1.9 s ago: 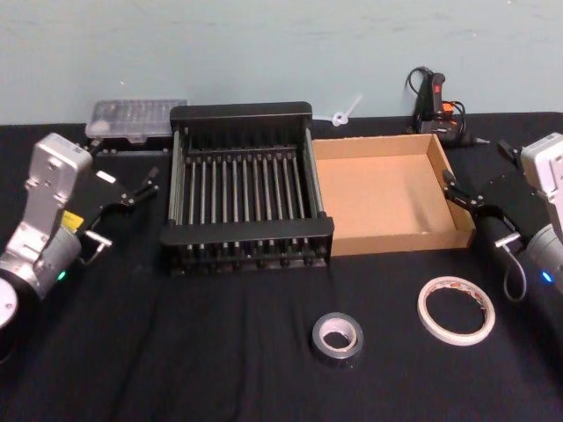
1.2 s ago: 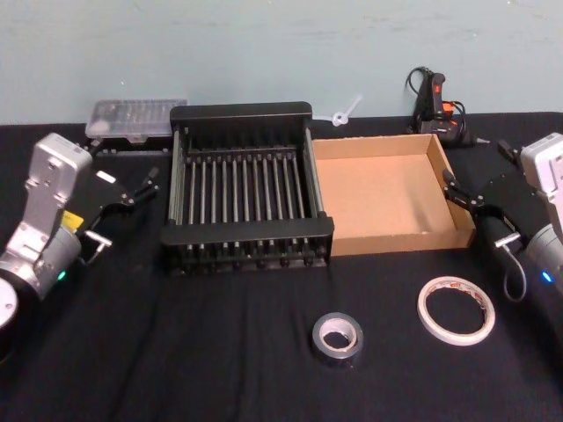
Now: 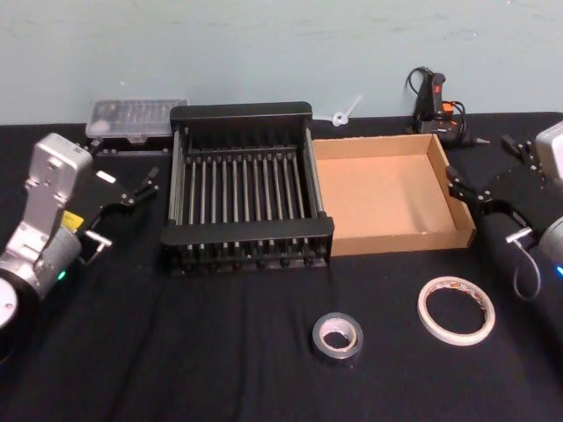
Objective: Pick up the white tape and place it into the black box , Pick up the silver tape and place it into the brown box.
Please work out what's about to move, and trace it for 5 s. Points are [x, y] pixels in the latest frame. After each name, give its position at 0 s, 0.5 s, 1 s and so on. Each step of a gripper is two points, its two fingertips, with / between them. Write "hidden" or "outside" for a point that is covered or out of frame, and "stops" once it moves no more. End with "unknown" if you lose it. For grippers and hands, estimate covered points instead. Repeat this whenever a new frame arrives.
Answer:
robot's right gripper: [450, 167]/[502, 141] [454, 195]/[503, 167] [453, 244]/[498, 217] [456, 275]/[500, 248] [454, 295]/[496, 270] [450, 299]/[492, 276] [450, 302]/[491, 279] [447, 305]/[488, 282] [446, 307]/[487, 283] [446, 306]/[487, 283] [452, 302]/[480, 286]

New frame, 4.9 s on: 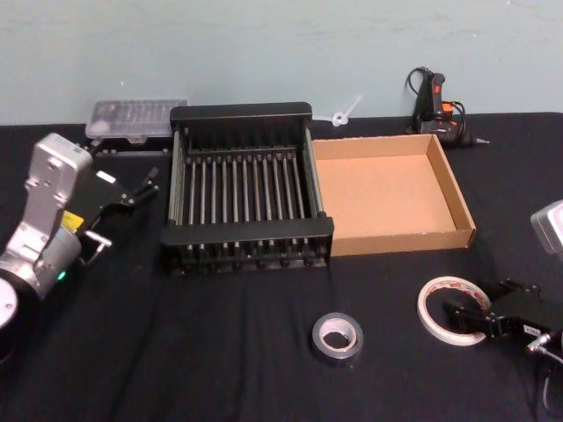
white tape roll: [457, 311] [450, 316] [449, 318] [447, 316] [427, 284] [399, 250] [371, 217] [342, 185] [319, 178] [296, 172] [273, 166]
robot's right gripper: [450, 303]/[482, 285] [461, 298]/[474, 291] [467, 296]/[471, 293] [466, 295]/[470, 293] [445, 264]/[450, 261] [414, 208]/[419, 205] [391, 182]/[395, 179] [359, 162]/[364, 158] [324, 148]/[329, 145] [288, 143]/[292, 139] [288, 143]/[292, 139]

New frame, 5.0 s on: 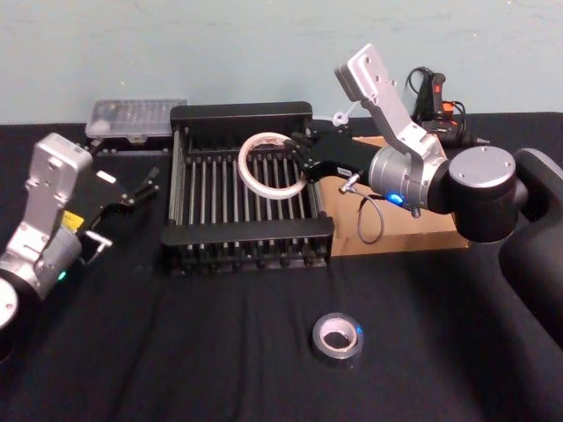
white tape roll: [273, 166] [273, 180] [273, 194] [274, 207] stops
robot's right gripper: [288, 143]/[292, 139] [280, 148]/[298, 133] [272, 155]/[306, 126] [276, 151]/[313, 121] [314, 155]/[353, 124] [355, 194]/[393, 161] [362, 250]/[396, 214] [349, 296]/[379, 256] [344, 326]/[370, 283] [337, 330]/[362, 288] [332, 333]/[357, 292]

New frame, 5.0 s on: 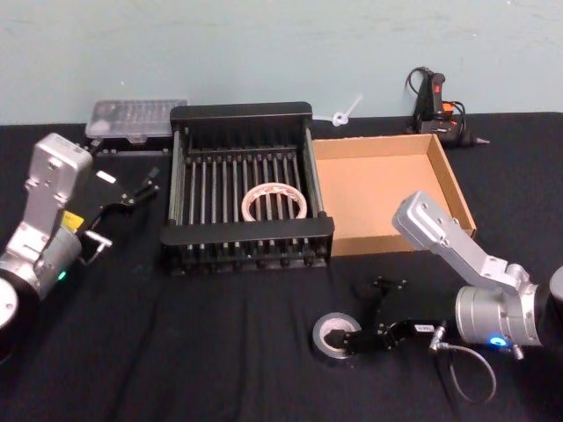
silver tape roll: [337, 339] [337, 339] [337, 339] [337, 339] [340, 337] [343, 333] [356, 298] [377, 242] [387, 209] [392, 188] [395, 188]
robot's right gripper: [332, 333]/[357, 292] [330, 335]/[355, 294] [330, 335]/[355, 295] [332, 331]/[352, 298] [339, 321]/[347, 307] [342, 317]/[347, 310] [355, 288]/[360, 281] [382, 223]/[389, 217] [391, 189]/[398, 184] [400, 171]/[408, 167] [400, 169]/[407, 165]

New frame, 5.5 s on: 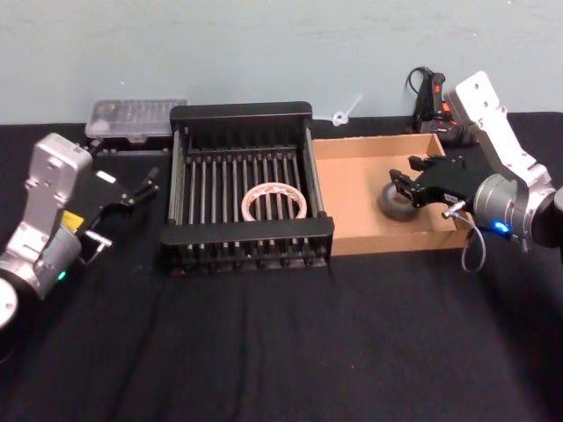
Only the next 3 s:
robot's right gripper: [394, 172]/[410, 163] [384, 179]/[419, 157] [382, 181]/[422, 156] [399, 153]/[445, 129] [423, 166]/[475, 136] [426, 192]/[478, 165] [426, 192]/[478, 164]

